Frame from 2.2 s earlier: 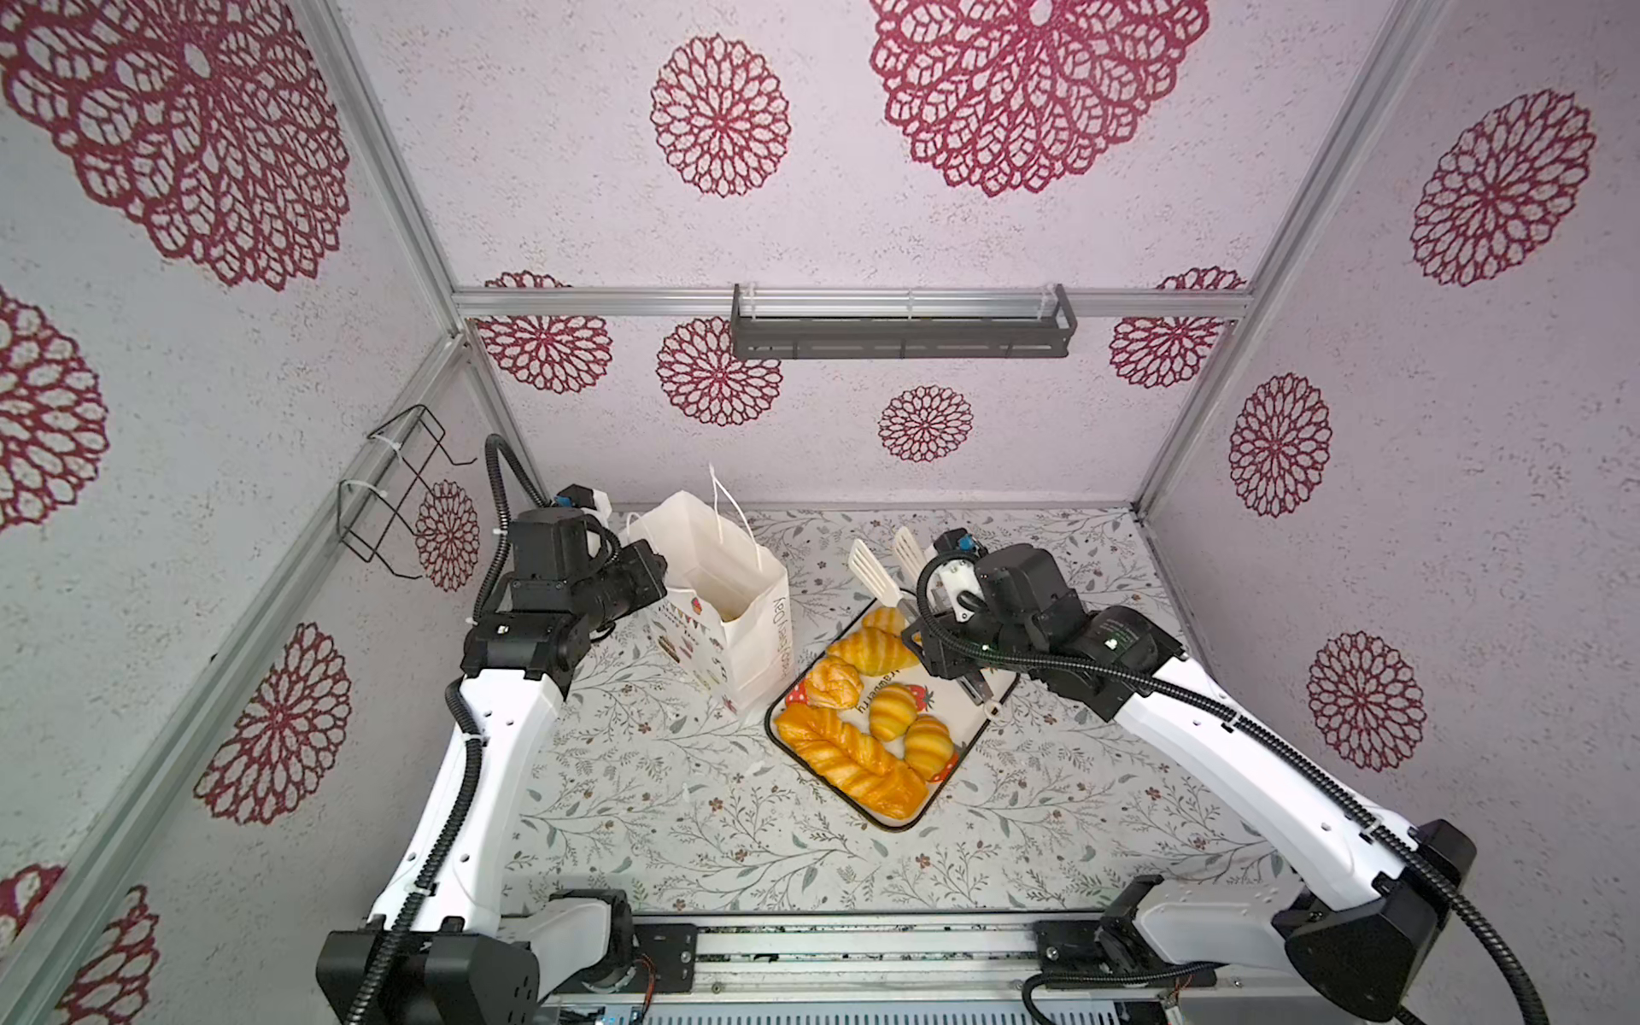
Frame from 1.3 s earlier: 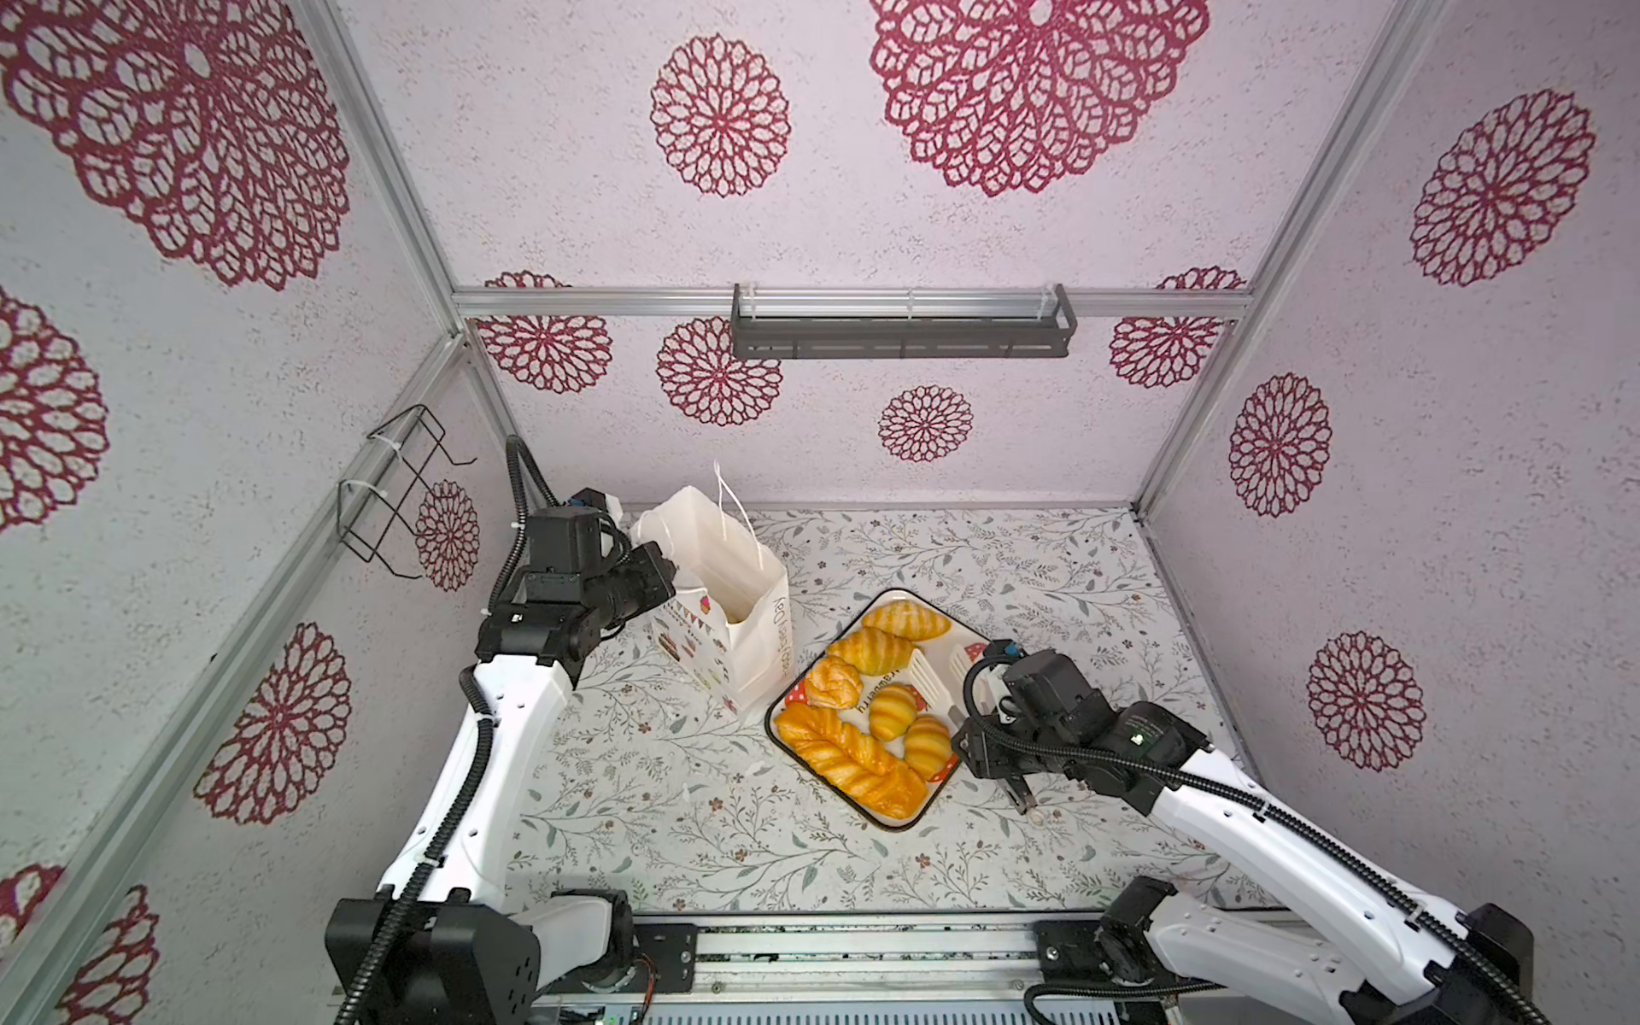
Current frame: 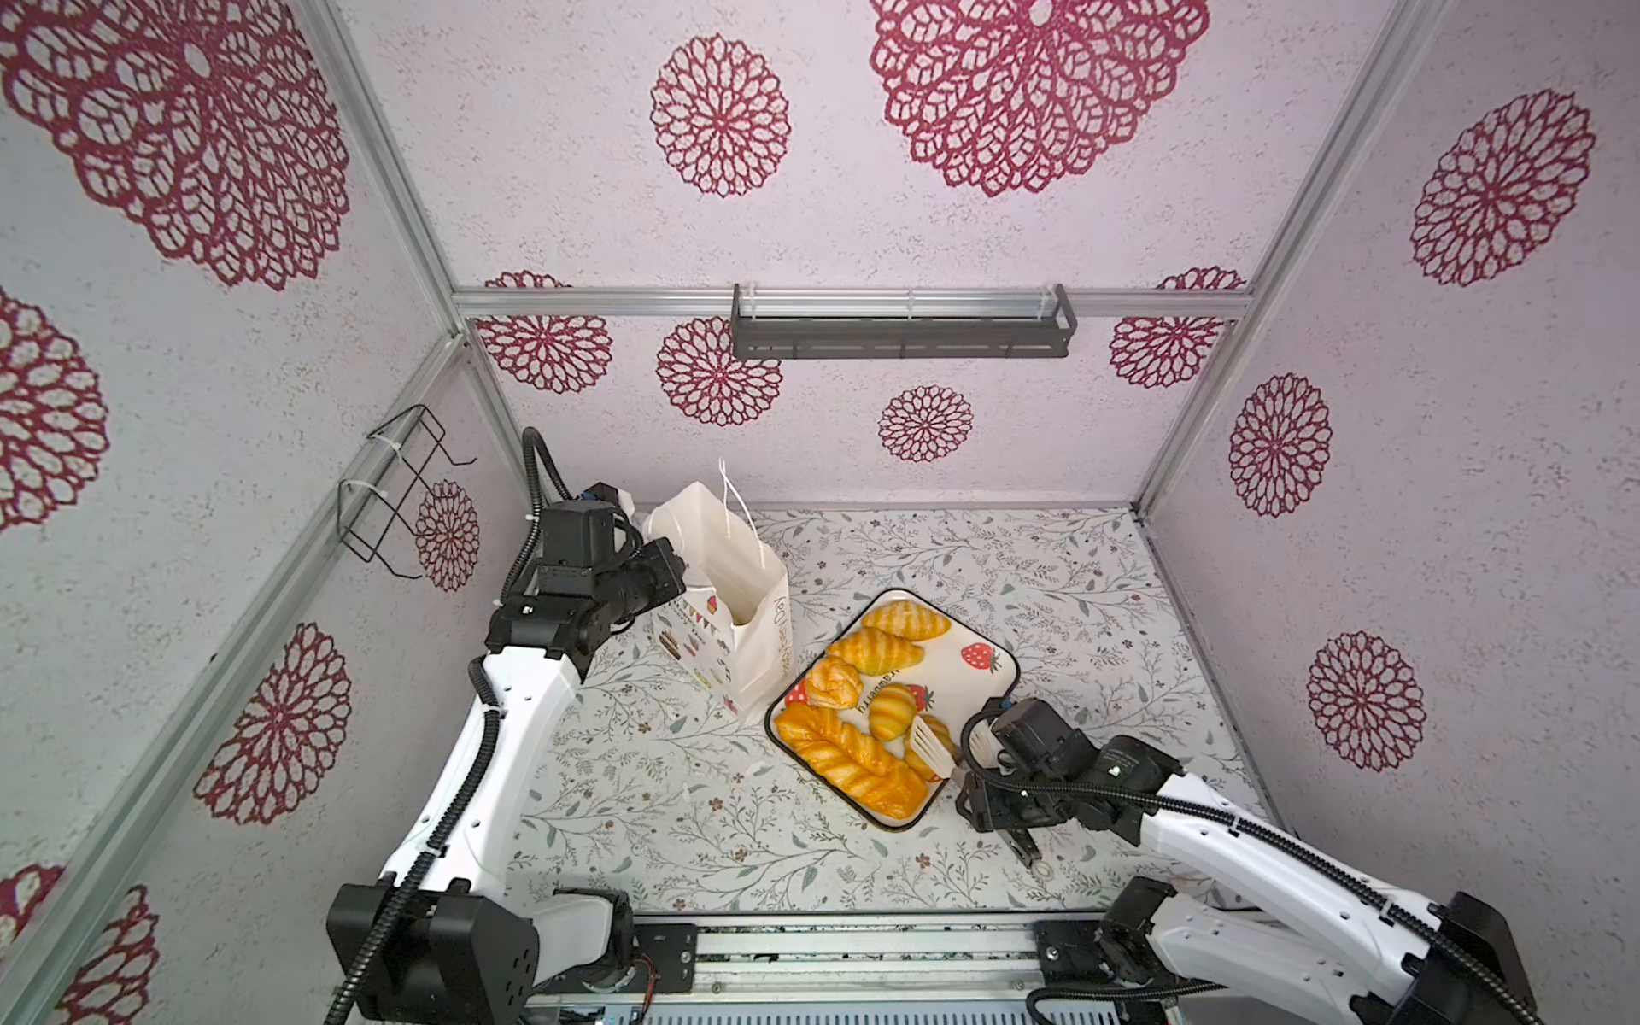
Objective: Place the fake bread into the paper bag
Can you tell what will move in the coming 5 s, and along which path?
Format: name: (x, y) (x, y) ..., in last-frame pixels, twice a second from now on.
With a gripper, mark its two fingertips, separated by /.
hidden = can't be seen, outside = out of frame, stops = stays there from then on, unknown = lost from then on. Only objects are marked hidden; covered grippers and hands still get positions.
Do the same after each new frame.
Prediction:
round striped bread roll: (928, 746) (928, 746) (928, 746) (933, 746) (928, 701) (924, 656) (880, 606) (810, 553) (746, 565) (726, 566) (728, 551)
robot's right gripper: (960, 809)/(993, 806) (950, 807)/(984, 804) (954, 811)/(981, 808) (971, 807)/(987, 805) (976, 766)/(992, 765) (961, 717)/(976, 716) (929, 682)/(945, 679) (861, 635)/(876, 629) (805, 642)/(820, 634) (788, 636)/(803, 626) (791, 623)/(807, 614)

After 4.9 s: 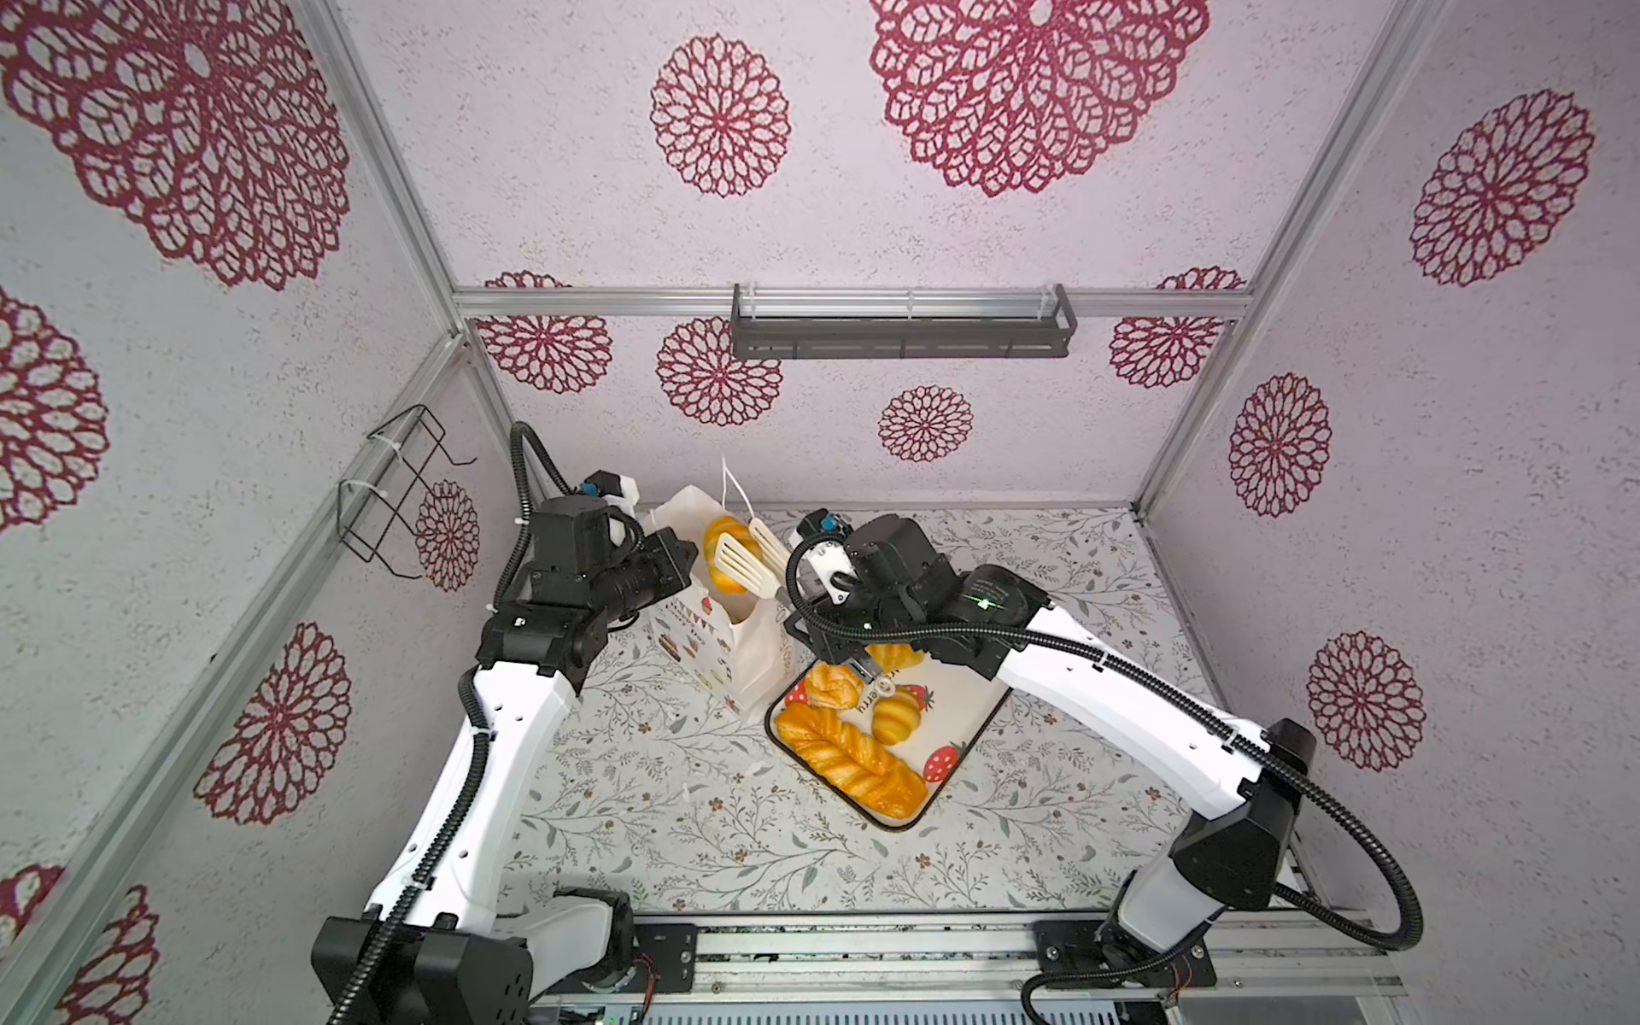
round striped bread roll: (730, 553) (725, 545) (732, 553) (733, 602) hidden hidden hidden hidden hidden hidden hidden
robot's right gripper: (791, 624)/(806, 615) (787, 613)/(803, 605) (791, 617)/(809, 608) (783, 623)/(812, 608) (784, 621)/(815, 606) (822, 616)/(853, 600) (889, 674)/(921, 660) (923, 719)/(955, 709) (923, 731)/(956, 724) (929, 756)/(964, 752) (932, 770)/(970, 766)

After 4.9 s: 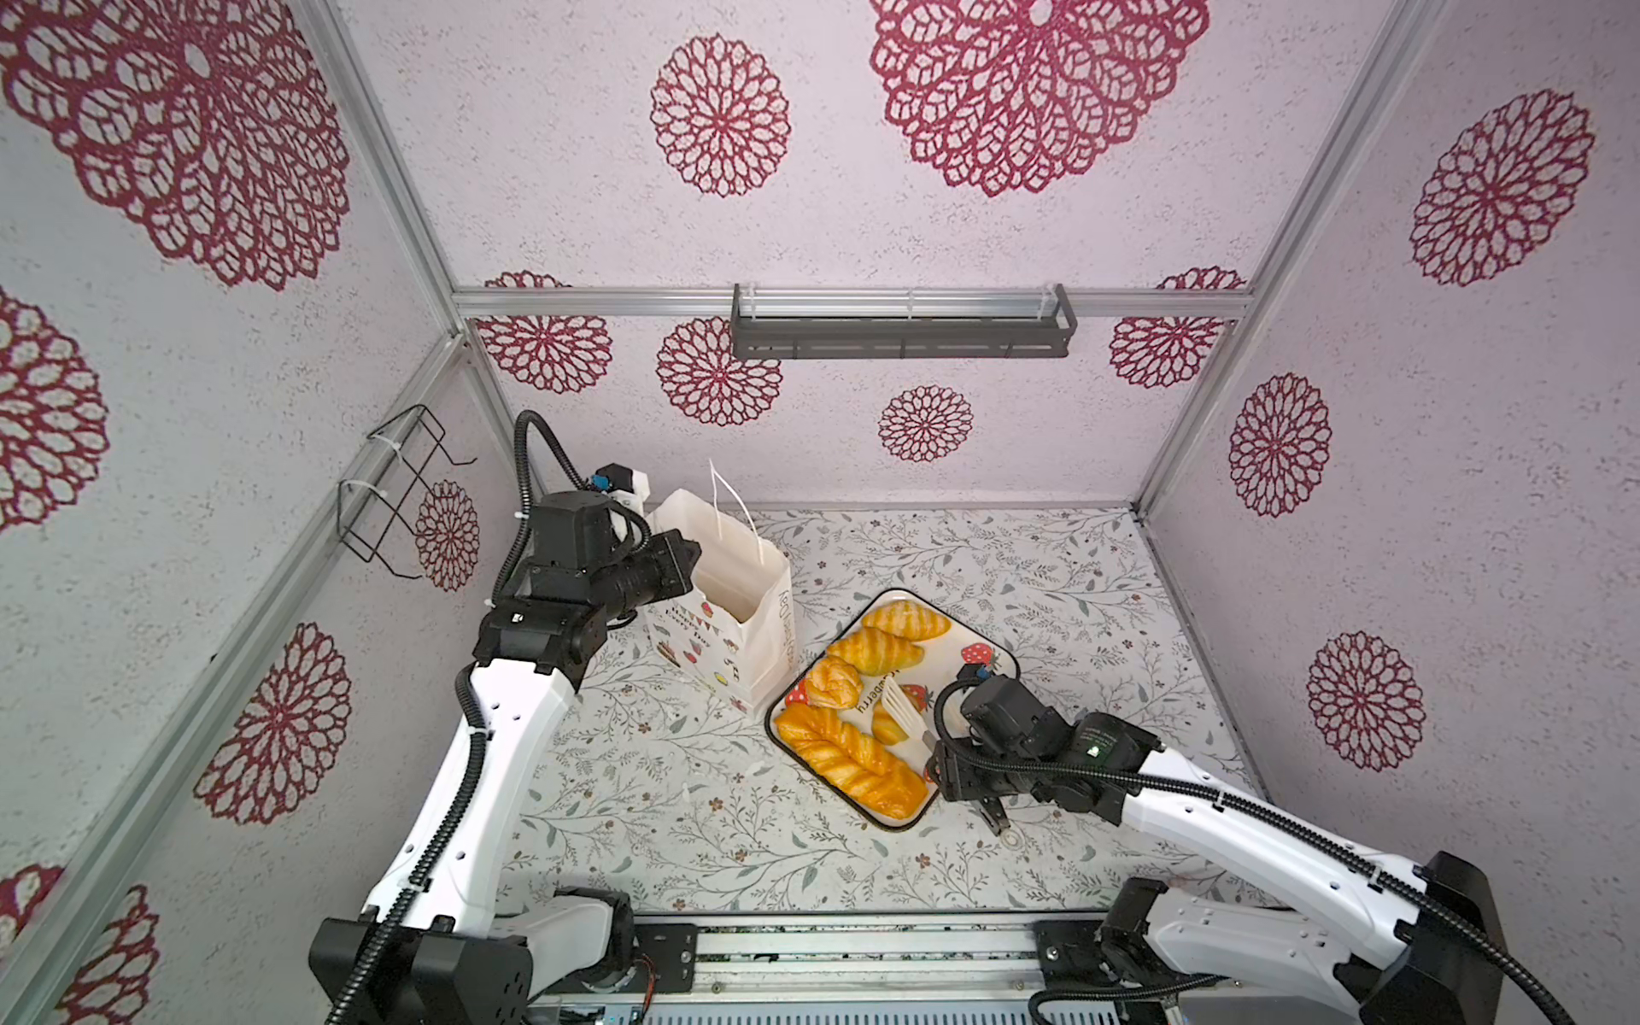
round striped bread roll: (897, 715) (897, 715) (897, 715) (897, 712) (897, 710) (902, 712) (898, 665) (886, 620) (860, 585) (824, 560) (788, 553)
robot's right gripper: (932, 770)/(970, 766) (927, 770)/(967, 767) (915, 770)/(953, 766) (910, 767)/(945, 763) (918, 764)/(943, 762) (928, 762)/(949, 760) (923, 728)/(943, 727) (913, 682)/(933, 679) (895, 649)/(914, 645) (864, 627)/(884, 621) (818, 612)/(838, 604)

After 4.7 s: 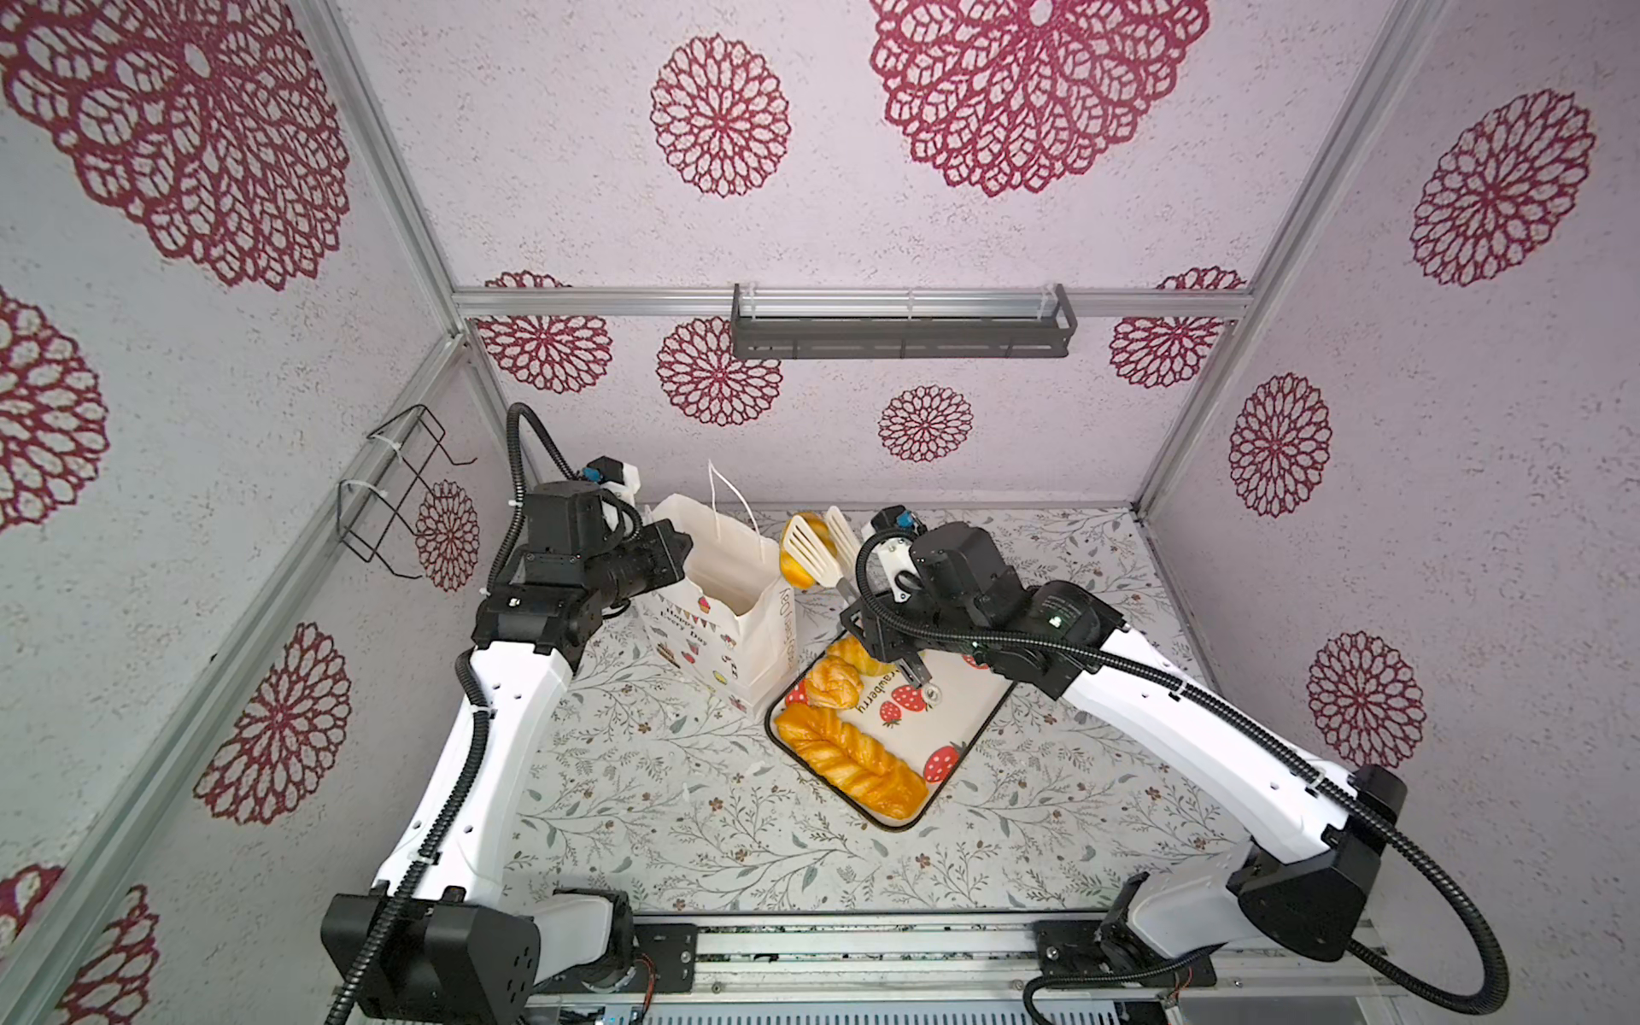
round striped bread roll: (807, 551) (775, 555) (743, 559) (725, 610) (712, 594) stops
robot's right gripper: (846, 618)/(866, 611) (801, 612)/(821, 604) (786, 620)/(809, 610) (780, 624)/(812, 610) (805, 618)/(837, 603) (869, 637)/(902, 625) (896, 700)/(927, 692) (900, 733)/(927, 729) (890, 747)/(914, 746) stops

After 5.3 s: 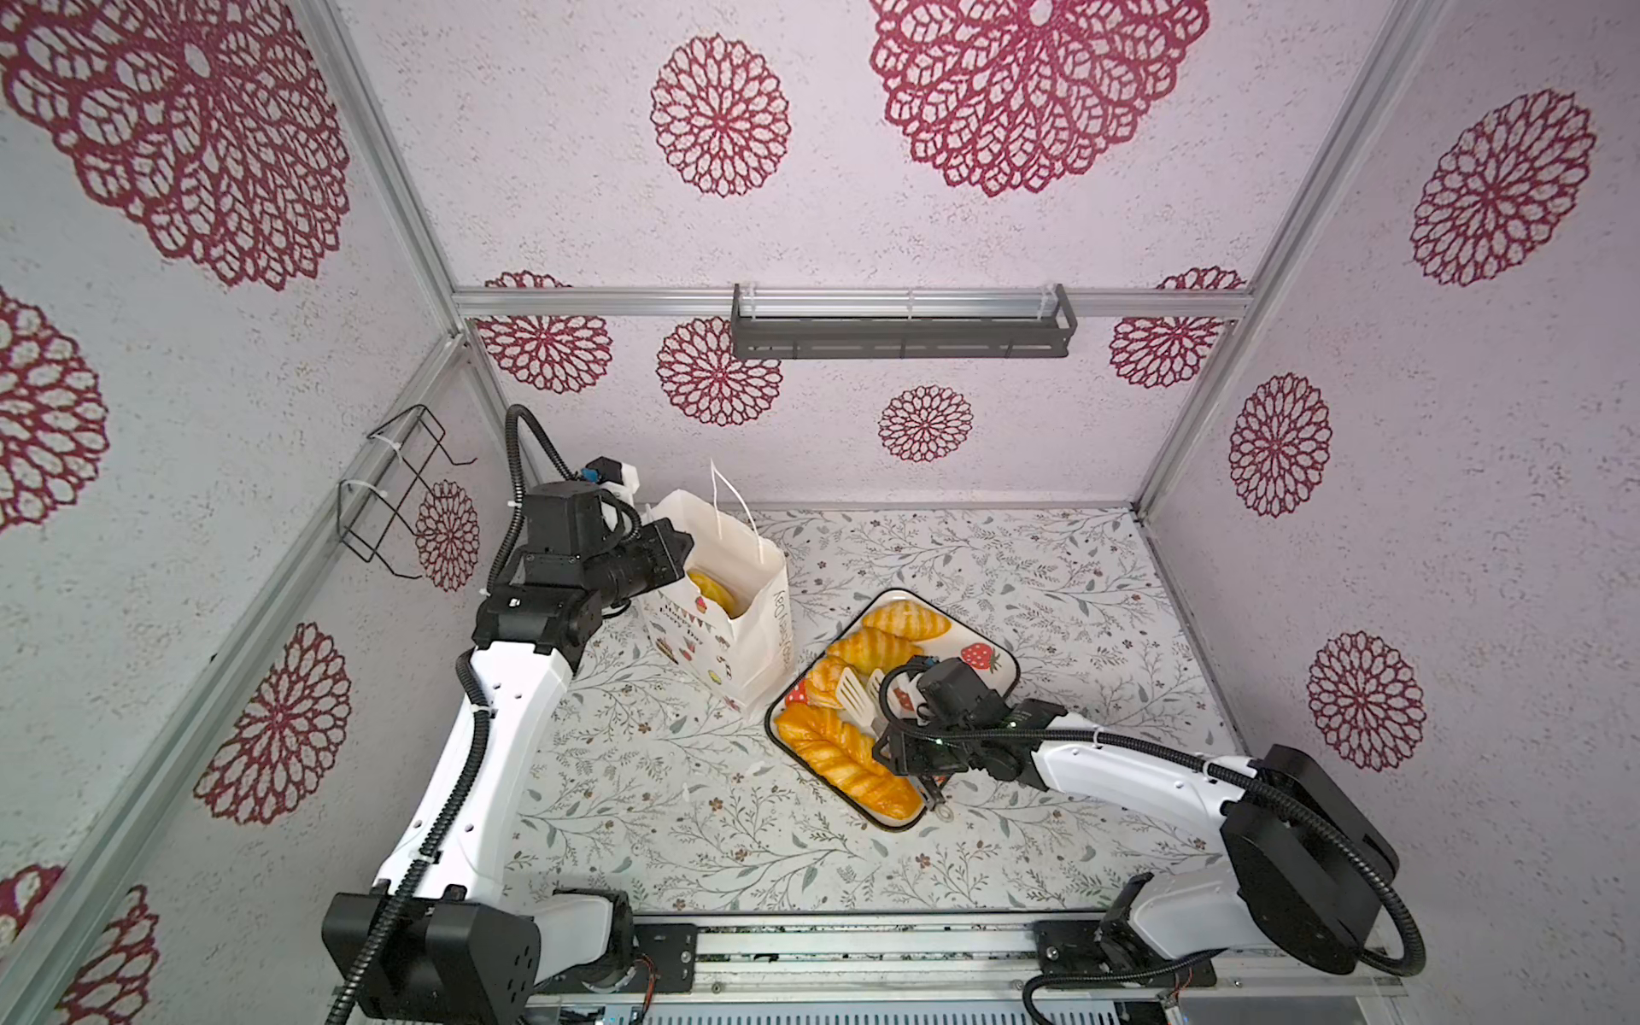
small twisted bread bun: (833, 684) (833, 684) (833, 684) (850, 687) (878, 692) (911, 702) (921, 711) stops
robot's right gripper: (877, 753)/(897, 754) (873, 743)/(892, 744) (876, 749)/(888, 750) (892, 744)/(902, 745) (925, 754)/(936, 755) (962, 772)/(973, 774) (965, 782)/(988, 786) (954, 760)/(989, 764) (939, 766)/(977, 767) stops

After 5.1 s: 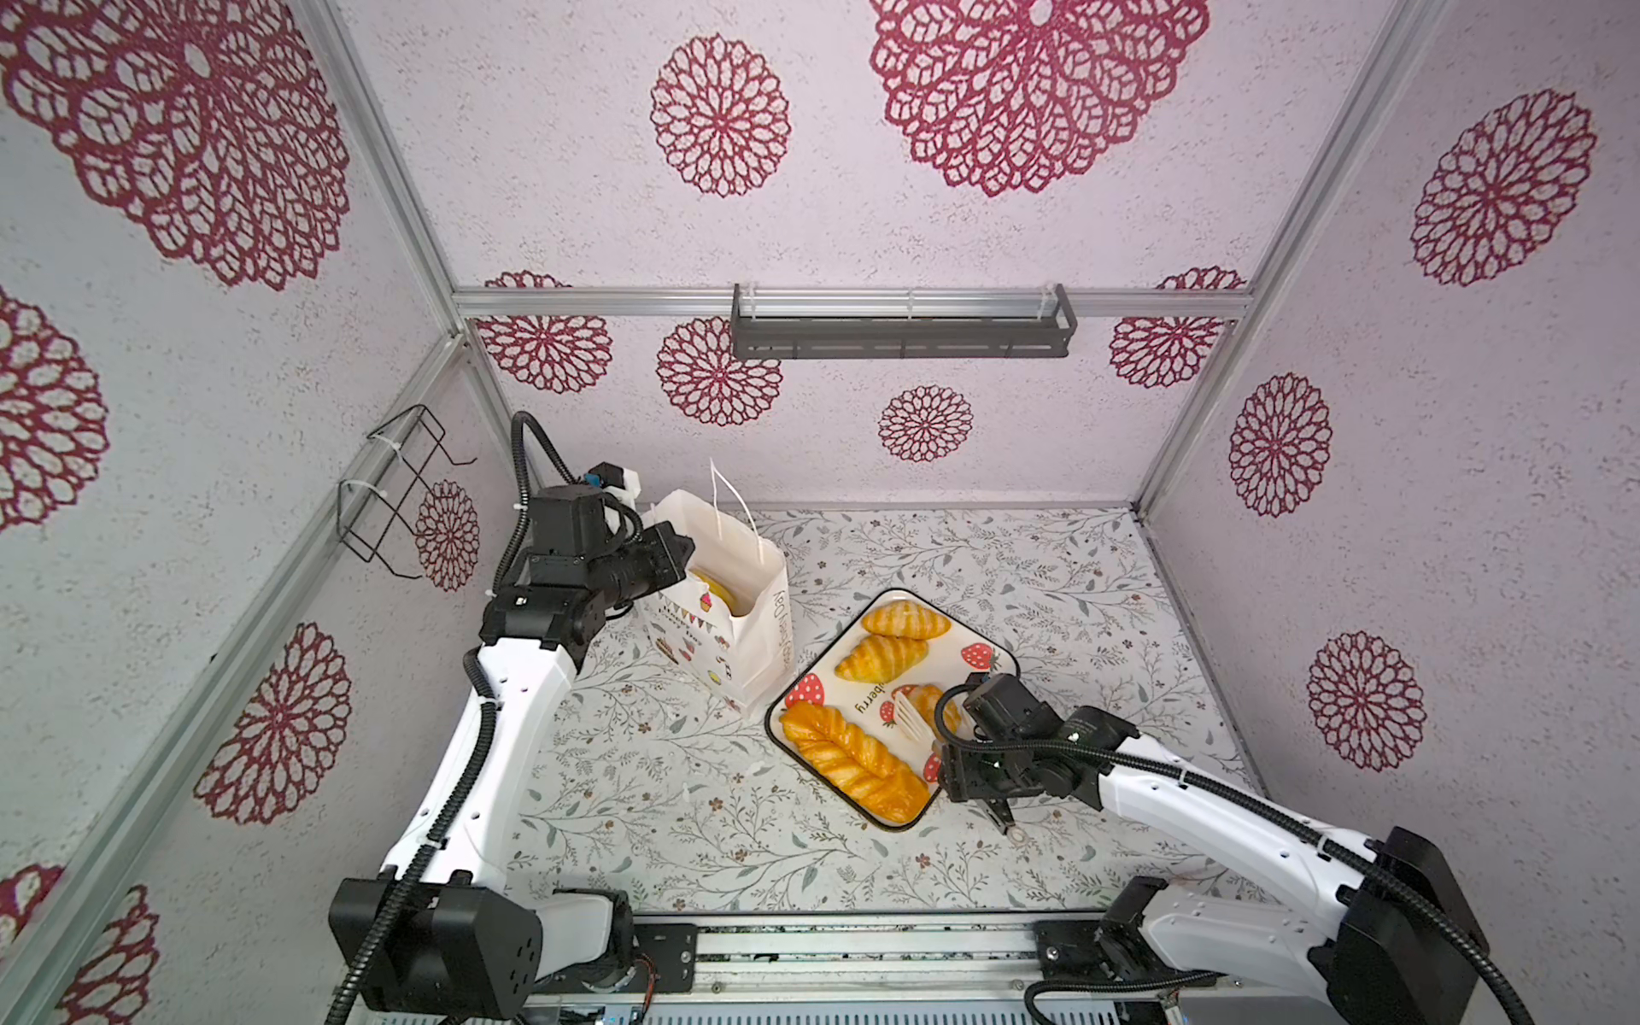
small twisted bread bun: (928, 710) (929, 709) (930, 707) (933, 684) (912, 630) (881, 577) (840, 566) (798, 556) (756, 546) stops
robot's right gripper: (941, 780)/(984, 777) (936, 780)/(981, 776) (940, 777)/(974, 772) (945, 756)/(972, 752) (927, 703)/(953, 700) (899, 658)/(926, 653) (859, 627)/(885, 619) (813, 618)/(839, 607) (788, 625)/(815, 613) stops

